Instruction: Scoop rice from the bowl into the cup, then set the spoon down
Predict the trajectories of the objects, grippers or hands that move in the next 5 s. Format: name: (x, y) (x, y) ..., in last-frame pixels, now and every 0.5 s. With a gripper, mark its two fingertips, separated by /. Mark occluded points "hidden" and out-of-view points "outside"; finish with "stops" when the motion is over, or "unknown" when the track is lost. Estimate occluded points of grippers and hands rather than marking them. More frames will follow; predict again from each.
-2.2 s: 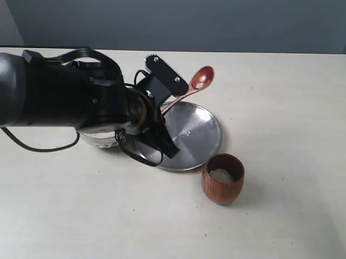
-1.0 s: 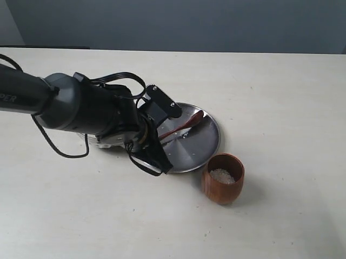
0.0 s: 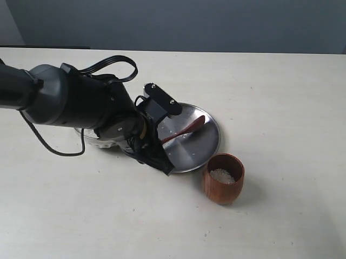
black robot gripper: (168, 174)/(174, 167) (168, 158)/(175, 152) (134, 133)/(142, 126) (53, 123)/(62, 109) outside outside outside outside outside outside outside

